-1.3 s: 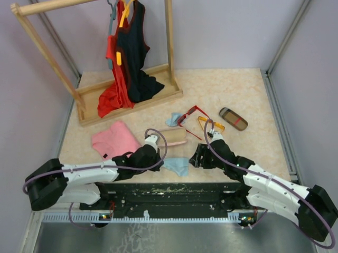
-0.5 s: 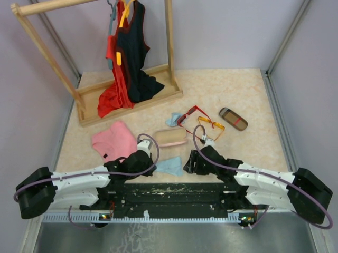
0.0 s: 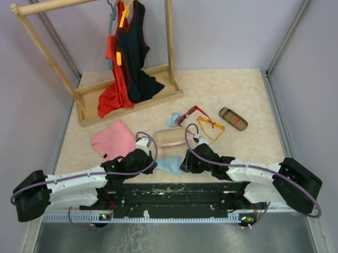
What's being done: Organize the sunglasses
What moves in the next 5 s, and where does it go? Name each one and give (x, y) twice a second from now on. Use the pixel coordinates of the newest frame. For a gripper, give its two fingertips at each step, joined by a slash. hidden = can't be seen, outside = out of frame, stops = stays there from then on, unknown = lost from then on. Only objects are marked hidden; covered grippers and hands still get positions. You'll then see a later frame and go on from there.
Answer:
robot's right gripper: (180, 167)/(186, 168) (179, 163)/(184, 163) (175, 161)/(179, 161) (178, 160)/(178, 160) (179, 158)/(179, 158) (181, 159)/(181, 159) (182, 158)/(182, 158) (182, 157)/(185, 158) (182, 158)/(186, 159) (182, 161)/(187, 161) (182, 160)/(182, 160)

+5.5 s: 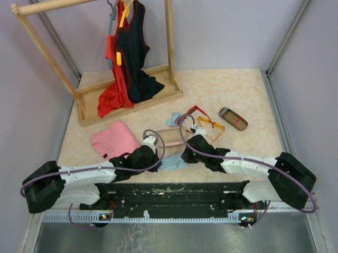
robot's left gripper: (161, 163)/(161, 163) (161, 162)/(163, 162) (163, 162)/(163, 162) (164, 159)/(164, 159) (163, 154)/(163, 154) (163, 158)/(166, 159) (162, 164)/(165, 165) (165, 164)/(165, 164) (167, 159)/(167, 159) (164, 159)/(167, 160) (163, 160)/(168, 161)

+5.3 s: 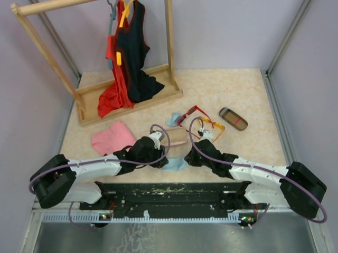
light blue cleaning cloth: (175, 164) (177, 164) (179, 164) stops
robot's left gripper: (163, 159)/(168, 162) (169, 152)/(176, 161) (173, 157)/(179, 166) (176, 158)/(180, 164) (179, 161)/(180, 163) (178, 159)/(178, 159) (178, 160)/(178, 160) (178, 161)/(179, 162) (178, 160)/(180, 162) (179, 161)/(179, 161) (179, 158)/(180, 159)
robot's right gripper: (185, 158)/(185, 158) (187, 157)/(187, 157) (186, 157)/(186, 157) (186, 157)/(186, 157) (186, 157)/(186, 157) (188, 155)/(190, 156) (192, 156)/(196, 157) stops

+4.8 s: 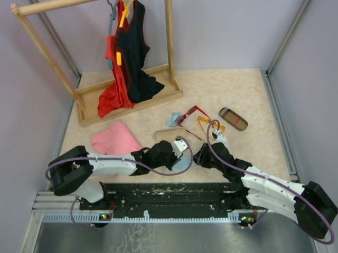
robot's left gripper: (179, 158)/(180, 159) (177, 158)/(180, 162) (157, 156)/(169, 160) (157, 161)/(169, 164) (162, 166)/(170, 169) (164, 164)/(170, 167) (166, 167)/(166, 167) (165, 160)/(165, 160) (162, 160)/(162, 160) (162, 162)/(162, 162) (163, 162)/(163, 162)
robot's right gripper: (193, 157)/(197, 158) (193, 158)/(198, 159) (194, 161)/(199, 161) (194, 161)/(198, 161) (194, 160)/(198, 161) (193, 160)/(198, 161) (193, 160)/(198, 161) (192, 162)/(197, 163) (187, 165)/(191, 167) (184, 166)/(188, 169) (183, 164)/(185, 166)

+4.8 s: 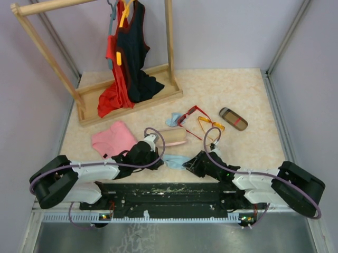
robot's left gripper: (163, 162)/(163, 162) (163, 162)/(163, 162) (166, 159)/(166, 159) (166, 160)/(166, 160) (167, 156)/(167, 156) stops
robot's right gripper: (184, 164)/(186, 167) (184, 166)/(185, 166) (184, 160)/(185, 160) (191, 159)/(191, 160) (187, 153)/(189, 154) (190, 151)/(194, 153) (189, 162)/(194, 164) (186, 159)/(190, 162) (184, 157)/(188, 160) (184, 159)/(187, 161) (185, 160)/(189, 162)

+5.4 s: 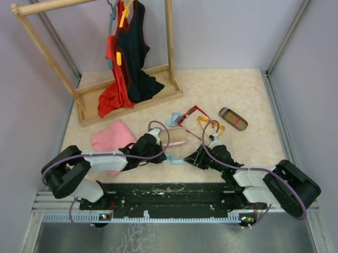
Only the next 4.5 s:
light blue cleaning cloth: (175, 160) (174, 160) (174, 159) (174, 158) (175, 158) (173, 158) (173, 158) (172, 158) (173, 158) (177, 150)
robot's left gripper: (166, 157)/(166, 157) (166, 157)/(166, 157) (166, 156)/(166, 156) (165, 155)/(165, 155) (165, 155)/(165, 155) (165, 155)/(165, 155) (165, 155)/(165, 155) (165, 155)/(165, 155) (165, 154)/(165, 154) (165, 150)/(165, 150)
robot's right gripper: (185, 159)/(189, 160) (184, 158)/(188, 159) (183, 153)/(185, 154) (182, 151)/(186, 153) (185, 153)/(190, 155) (181, 155)/(188, 157) (181, 157)/(187, 159) (181, 155)/(184, 156) (184, 157)/(184, 157) (189, 149)/(189, 149)

